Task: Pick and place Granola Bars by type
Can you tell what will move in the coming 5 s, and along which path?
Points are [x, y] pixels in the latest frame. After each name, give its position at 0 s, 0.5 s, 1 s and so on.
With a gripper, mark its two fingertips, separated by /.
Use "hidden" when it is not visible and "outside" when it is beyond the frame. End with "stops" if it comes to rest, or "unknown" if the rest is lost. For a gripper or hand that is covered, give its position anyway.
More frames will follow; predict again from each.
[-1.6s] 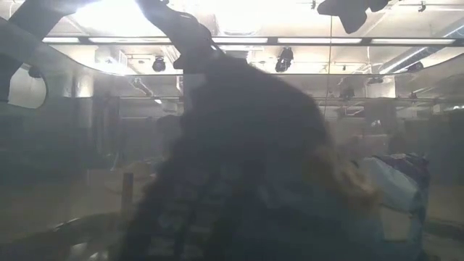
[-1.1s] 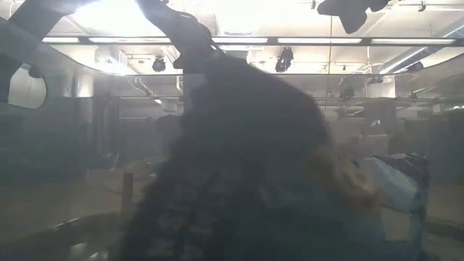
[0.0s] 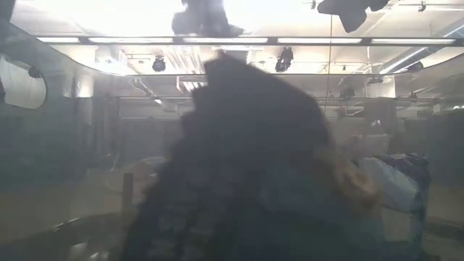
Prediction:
green granola bar: hidden hidden hidden hidden hidden hidden [196, 9] [203, 74] [198, 152] [194, 182] [192, 181]
robot's left gripper: [225, 27]/[227, 24] outside outside outside outside outside outside [251, 47]/[250, 31] [230, 71]/[230, 51] [221, 75]/[217, 8] outside
robot's right gripper: [318, 10]/[318, 10] [318, 10]/[318, 10] [318, 10]/[318, 10] [318, 10]/[318, 10] [317, 12]/[317, 12] [328, 33]/[328, 33] [331, 37]/[331, 37] stops

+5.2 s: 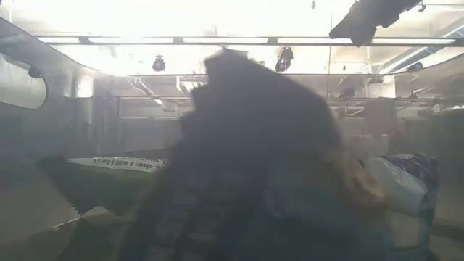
robot's left gripper: outside outside outside outside outside outside outside outside outside [104, 5]/[104, 5] [104, 5]/[104, 5]
robot's right gripper: [330, 37]/[330, 37] [319, 13]/[319, 13] outside outside outside outside outside outside outside/[264, 1] [248, 32]/[242, 45] [237, 81]/[229, 93]

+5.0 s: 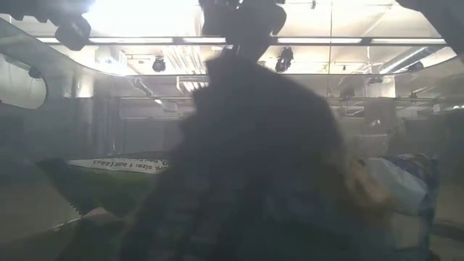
green granola bar with barcode: hidden hidden hidden hidden hidden hidden [221, 100] [236, 52] [257, 11] hidden [326, 6]
robot's right gripper: [237, 81]/[229, 93] [218, 103]/[214, 114] [213, 133]/[208, 141] [218, 153]/[212, 157] [218, 164]/[214, 167] [214, 161]/[212, 162] [214, 137]/[213, 138] [212, 48]/[210, 51] outside outside outside

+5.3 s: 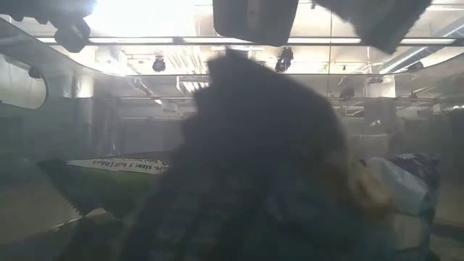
green granola bar with barcode: [348, 6] [196, 159] [197, 161] stops
dark blue granola bar: [265, 174] [388, 159] [389, 159] [391, 159] [392, 159] stops
robot's left gripper: [105, 9]/[105, 9] [106, 8]/[106, 8] [106, 8]/[106, 8] [106, 8]/[106, 8] [106, 8]/[106, 8] [107, 5]/[107, 5] outside outside outside [162, 21]/[173, 2] [167, 32]/[180, 19]
robot's right gripper: outside outside outside outside outside outside outside outside outside outside [328, 2]/[328, 2]

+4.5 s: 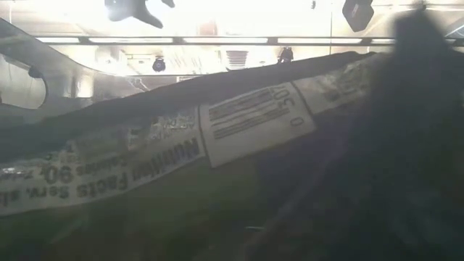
robot's left gripper: [162, 21]/[173, 2] [167, 32]/[180, 19] [157, 66]/[178, 60] [157, 93]/[179, 92] [129, 119]/[156, 120] [134, 141]/[165, 137] [134, 154]/[165, 150] [134, 158]/[164, 154] [140, 164]/[168, 159] [134, 169]/[161, 165] [141, 167]/[155, 165]
robot's right gripper: outside [328, 2]/[328, 2] [331, 8]/[331, 8] stops

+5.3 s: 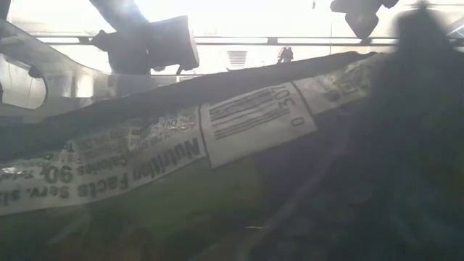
robot's left gripper: [143, 167]/[151, 166] [185, 120]/[190, 118] [266, 7]/[269, 3] outside outside outside outside outside outside outside outside
robot's right gripper: [331, 8]/[331, 8] [331, 8]/[331, 8] outside outside outside outside outside outside outside outside outside

